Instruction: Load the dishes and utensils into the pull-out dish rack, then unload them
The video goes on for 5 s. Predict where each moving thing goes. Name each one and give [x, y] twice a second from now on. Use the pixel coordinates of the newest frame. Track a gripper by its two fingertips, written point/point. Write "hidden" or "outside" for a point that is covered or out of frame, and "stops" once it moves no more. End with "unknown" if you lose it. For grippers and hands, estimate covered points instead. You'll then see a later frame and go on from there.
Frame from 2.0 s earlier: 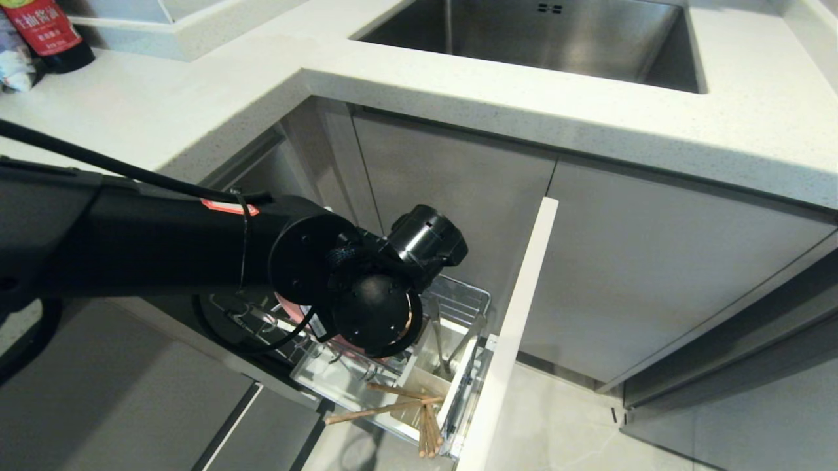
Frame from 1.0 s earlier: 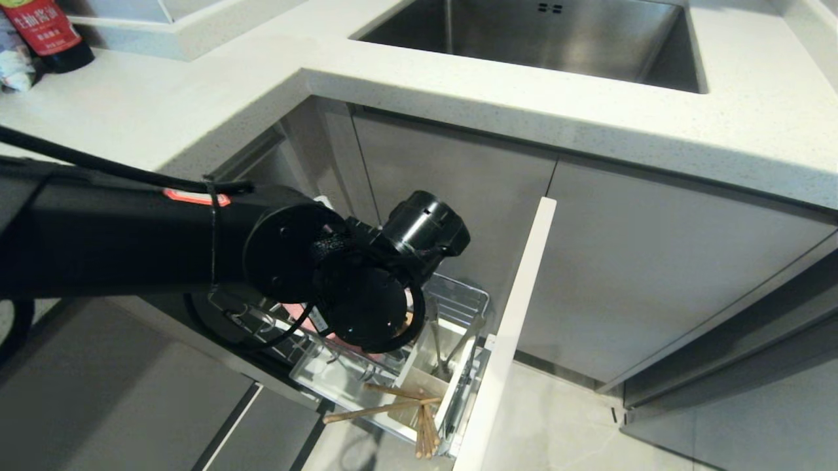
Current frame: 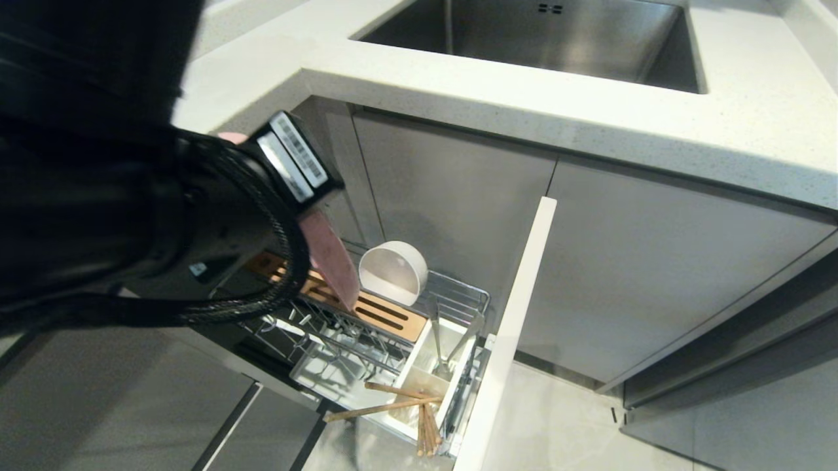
pink plate: [288, 220] [167, 112] [33, 60] hidden hidden hidden hidden hidden hidden [0, 162] [3, 167]
robot's left gripper: [317, 214]/[328, 207] [145, 41]/[152, 23] outside outside outside outside outside outside outside outside outside/[45, 175]

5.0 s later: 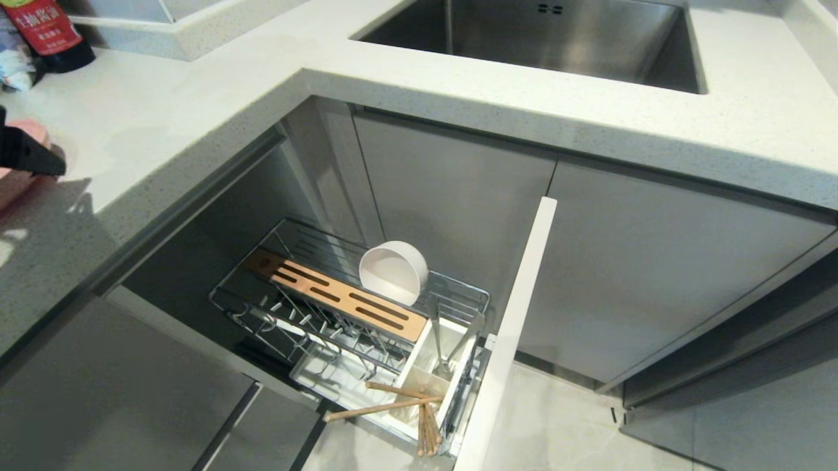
white bowl: [393, 272] [393, 272] [393, 272] [393, 272] [393, 272] [393, 272] [393, 272] [393, 272] [391, 272] [385, 273] [372, 259]
robot's left gripper: outside/[45, 175] outside/[1, 11] outside [233, 89]/[234, 87] [334, 189]/[351, 174] [361, 231]/[404, 199] [379, 262]/[429, 230] [386, 269]/[437, 242] [398, 265]/[428, 250] [419, 261]/[420, 260] [412, 242]/[413, 242]

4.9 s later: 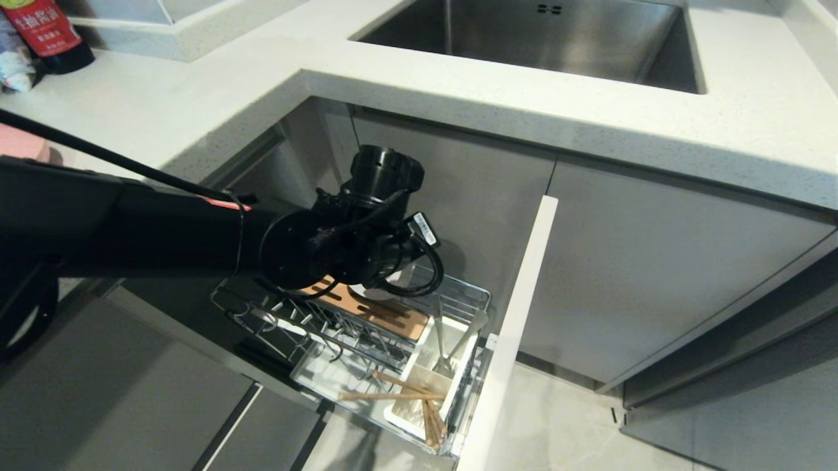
white bowl: [380, 270] [342, 222] [272, 147] hidden hidden hidden hidden hidden hidden hidden hidden
robot's left gripper: [416, 251]/[417, 250] [403, 212]/[404, 211] [322, 102]/[324, 101] outside outside outside outside outside outside outside outside

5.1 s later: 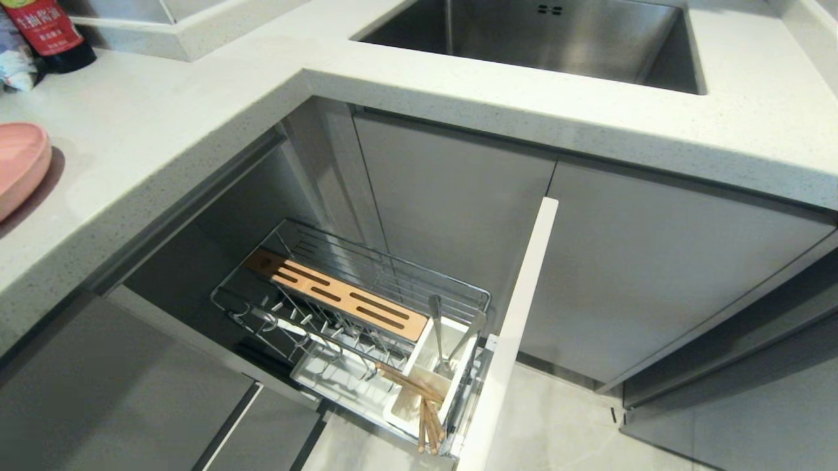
robot's left gripper: outside outside outside [178, 97]/[179, 96] [318, 229]/[319, 229] [395, 272]/[397, 274] [408, 278]/[443, 303] [412, 289]/[459, 322] [420, 294]/[469, 329] [423, 293]/[465, 321] [444, 297]/[449, 301]

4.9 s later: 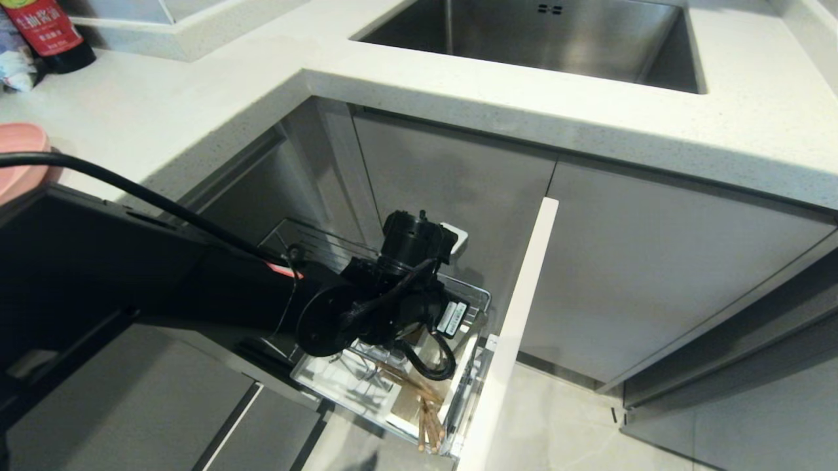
metal spoon: [452, 341] [446, 338] hidden hidden hidden hidden hidden hidden [297, 114] [234, 45] hidden
robot's left gripper: [440, 297]/[451, 304] [443, 297]/[448, 301] [436, 281]/[437, 282] [432, 265]/[433, 265] [432, 262]/[434, 263] [428, 246]/[430, 247] [420, 220]/[422, 220] [406, 185]/[407, 185] [328, 87]/[330, 87] outside outside

